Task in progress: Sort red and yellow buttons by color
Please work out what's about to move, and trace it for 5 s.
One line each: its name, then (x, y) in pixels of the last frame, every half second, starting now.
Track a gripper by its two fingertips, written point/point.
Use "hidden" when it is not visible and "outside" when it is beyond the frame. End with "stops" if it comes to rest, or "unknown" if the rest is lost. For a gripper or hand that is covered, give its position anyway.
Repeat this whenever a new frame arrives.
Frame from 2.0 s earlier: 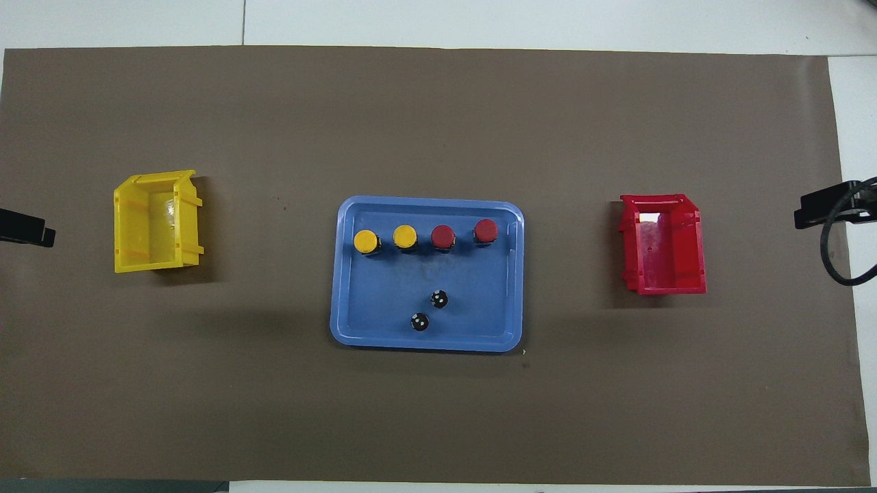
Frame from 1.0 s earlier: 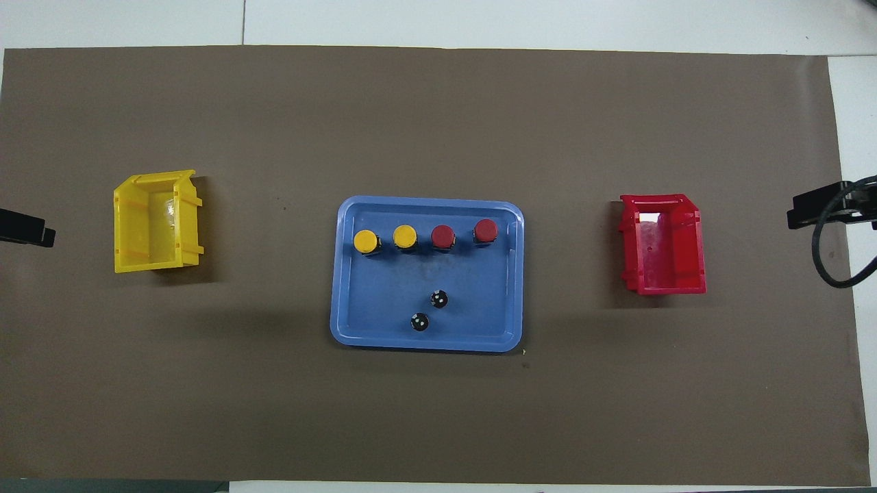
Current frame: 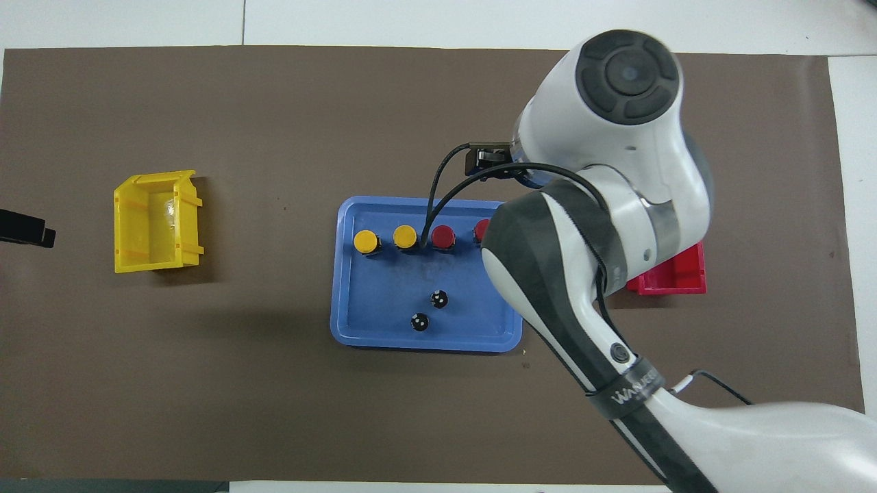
red button: (485, 231) (485, 231) hidden hidden hidden hidden hidden hidden hidden (663, 256) (663, 256)
yellow button: (366, 242) (366, 242) (366, 242) (366, 242) (366, 242) (366, 242) (366, 242) (366, 242) (366, 242) (359, 240) (278, 220)
robot's left gripper: (44, 237)/outside (44, 237)/outside (44, 237)/outside (44, 237)/outside (44, 237)/outside (46, 237)/outside (268, 221)/(207, 223) (372, 225)/(327, 229) (378, 232)/(338, 236) (375, 233)/(353, 236) (281, 205)/(255, 211)
robot's right gripper: (547, 177)/(486, 173) (519, 209)/(467, 208) (510, 224)/(469, 224) (504, 231)/(475, 232) (513, 217)/(490, 217) (685, 202)/(659, 205) (699, 231)/(674, 233) (678, 253)/(656, 255) (695, 252)/(654, 258) (729, 209)/(679, 217) (648, 180)/(594, 182)

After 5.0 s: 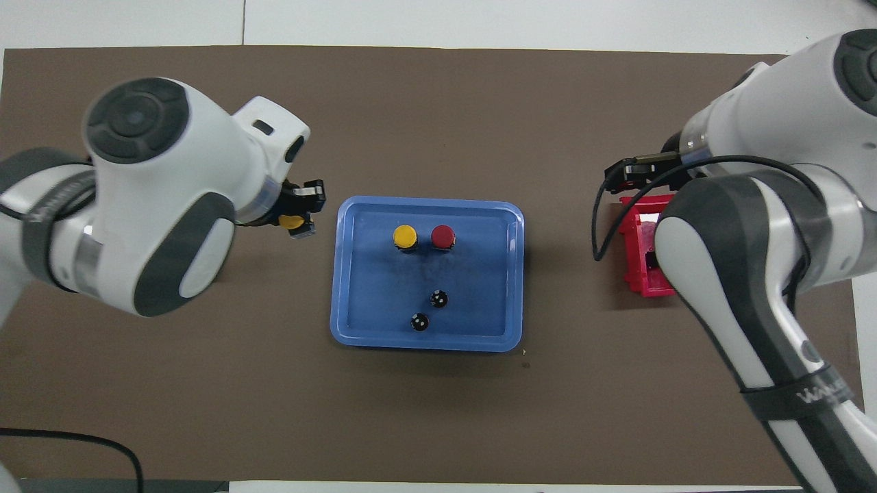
red button: (443, 238) (443, 238) hidden hidden hidden hidden hidden hidden hidden hidden (662, 226)
yellow button: (295, 222) (124, 207) (134, 238) (152, 242) (152, 242) (152, 242) (152, 242) hidden (152, 242) stops
robot's left gripper: (301, 210)/(275, 215) (125, 198)/(99, 199) (133, 232)/(109, 231) (147, 236)/(124, 236) (153, 237)/(130, 236) (157, 237)/(123, 235) (171, 207)/(114, 206) (369, 221)/(316, 230) (422, 243)/(372, 249) (423, 234)/(385, 239) (417, 233)/(389, 238)
robot's right gripper: (665, 181)/(611, 184) (502, 206)/(454, 207) (464, 218)/(424, 219) (462, 228)/(426, 229) (457, 229)/(435, 230) (588, 169)/(562, 170) (681, 175)/(656, 178) (686, 202)/(662, 205) (680, 213)/(658, 216) (682, 216)/(652, 220) (726, 202)/(672, 209)

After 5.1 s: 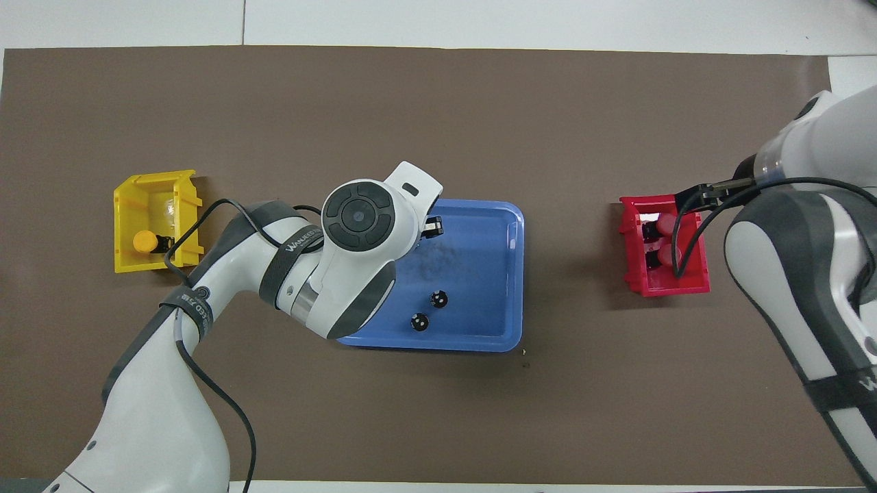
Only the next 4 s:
yellow button: hidden (345, 186) (208, 164) (136, 169) (144, 188) (149, 198) stops
robot's left gripper: (415, 232)/(392, 236) (357, 180)/(333, 188) (177, 145)/(151, 149) (130, 163)/(105, 166) (144, 184)/(121, 187) (155, 194)/(132, 196) (161, 195)/(130, 198) (135, 178)/(89, 181) (110, 189)/(40, 189)
robot's right gripper: (745, 198)/(685, 206) (861, 226)/(781, 232) outside/(806, 226) outside/(806, 221) stops

